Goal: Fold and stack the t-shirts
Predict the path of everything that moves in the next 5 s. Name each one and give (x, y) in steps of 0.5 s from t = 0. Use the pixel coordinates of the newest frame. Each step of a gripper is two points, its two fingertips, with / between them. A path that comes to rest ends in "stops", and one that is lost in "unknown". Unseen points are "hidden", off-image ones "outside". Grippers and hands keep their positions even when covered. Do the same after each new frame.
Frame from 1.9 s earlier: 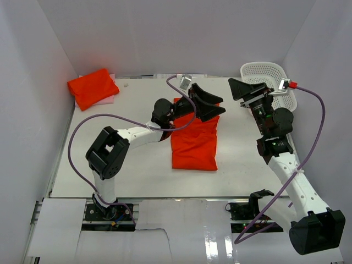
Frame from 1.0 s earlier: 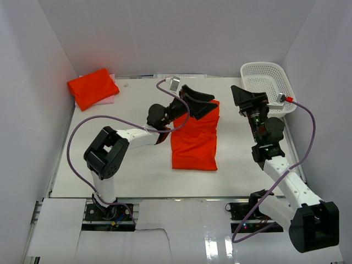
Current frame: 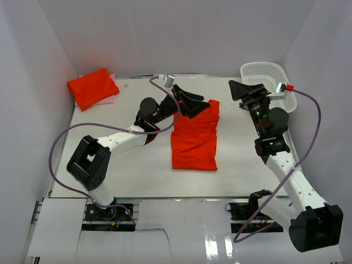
robot's left gripper: (204, 97)/(209, 103) (175, 115)/(186, 120) (162, 149)/(175, 148) (161, 162)/(173, 159) (162, 164)/(173, 161) (162, 165)/(174, 160) (166, 166)/(176, 160) (172, 168)/(180, 162) (173, 170)/(178, 166) (175, 169)/(179, 166) (176, 168)/(176, 168)
robot's right gripper: (231, 80)/(239, 87) (220, 114)/(233, 117) (212, 157)/(225, 160) (212, 173)/(225, 177) (208, 165)/(219, 170) (210, 165)/(215, 167) (213, 167)/(213, 167) stops

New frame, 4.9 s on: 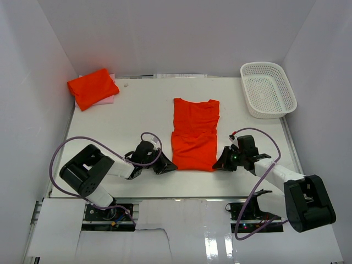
red t-shirt: (195, 135) (194, 143) (189, 151) (189, 155) (189, 156) (189, 154) (189, 149) (190, 144) (190, 140) stops
robot's left gripper: (176, 168)/(176, 168) (174, 175)/(174, 175) (173, 187)/(173, 187) (171, 192)/(171, 192) (174, 190)/(174, 190) (173, 182)/(173, 182) (168, 169)/(168, 169) (170, 148)/(170, 148) (170, 136)/(170, 136) (171, 124)/(171, 124) (174, 123)/(174, 123)
robot's right gripper: (213, 167)/(213, 167) (210, 177)/(210, 177) (209, 182)/(209, 182) (208, 188)/(208, 188) (210, 190)/(210, 190) (208, 181)/(208, 181) (209, 167)/(209, 167) (211, 153)/(211, 153) (212, 141)/(212, 141) (211, 132)/(211, 132) (211, 130)/(211, 130)

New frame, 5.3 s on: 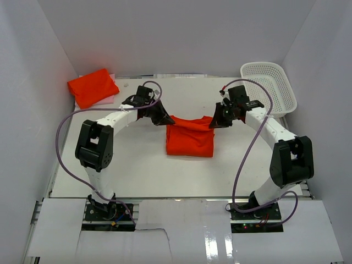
red t-shirt: (190, 137) (188, 133) (186, 131) (186, 130) (186, 130) (186, 130) (186, 131) (186, 131) (186, 131) (185, 133) (185, 134)
robot's left gripper: (174, 123)/(174, 123) (173, 116)/(173, 116) (169, 117)/(169, 117) (159, 111)/(165, 106) (163, 101)/(169, 98) (180, 127)/(180, 127) (187, 139)/(187, 139) (187, 141)/(187, 141) (186, 142)/(186, 142) (185, 144)/(185, 144) (186, 146)/(186, 146)
robot's right gripper: (210, 127)/(210, 127) (206, 119)/(206, 119) (201, 117)/(207, 118) (201, 113)/(210, 114) (197, 110)/(201, 110) (186, 124)/(186, 124) (183, 128)/(183, 128) (181, 128)/(181, 128) (180, 121)/(180, 121) (182, 100)/(182, 100) (192, 93)/(192, 93)

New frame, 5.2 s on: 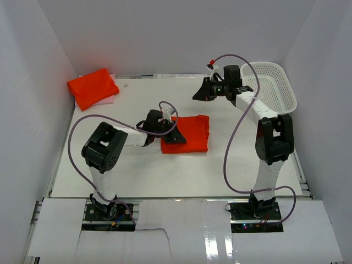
robot's left gripper: (186, 141)/(186, 141) (172, 126)/(176, 125) (167, 127)/(172, 126) (172, 110)/(172, 110) (172, 118)/(172, 118) (170, 119)/(170, 119) (166, 117)/(169, 116) (157, 112)/(169, 110) (156, 125)/(168, 122) (160, 128)/(172, 125) (168, 129)/(174, 127)
robot's right gripper: (193, 98)/(193, 98) (195, 120)/(198, 120) (193, 129)/(195, 130) (191, 119)/(191, 119) (193, 120)/(193, 120) (201, 119)/(201, 119) (201, 119)/(201, 119) (196, 101)/(206, 103) (199, 96)/(210, 97) (200, 107)/(210, 109) (200, 109)/(210, 110)

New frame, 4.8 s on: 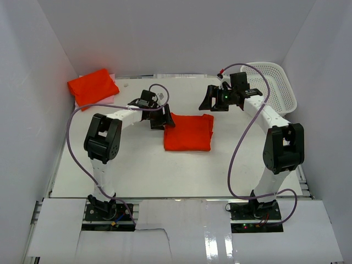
red t-shirt: (188, 133) (189, 133) (172, 118) (153, 104) (131, 99) (108, 93) (93, 90) stops
robot's left gripper: (165, 129)/(175, 126) (171, 130)/(171, 130) (168, 123)/(168, 123) (134, 96)/(134, 96) (118, 69)/(118, 69) (90, 75)/(90, 75) (78, 86)/(81, 85) (75, 79)/(84, 73) (71, 74)/(83, 67) (72, 85)/(89, 78) (91, 124)/(106, 117)
robot's right gripper: (200, 108)/(210, 110) (200, 109)/(211, 110) (201, 108)/(212, 109) (202, 116)/(212, 117) (194, 132)/(204, 131) (188, 144)/(200, 143) (184, 149)/(195, 147) (184, 150)/(195, 148) (184, 156)/(195, 153) (185, 153)/(197, 149) (194, 153)/(206, 147)

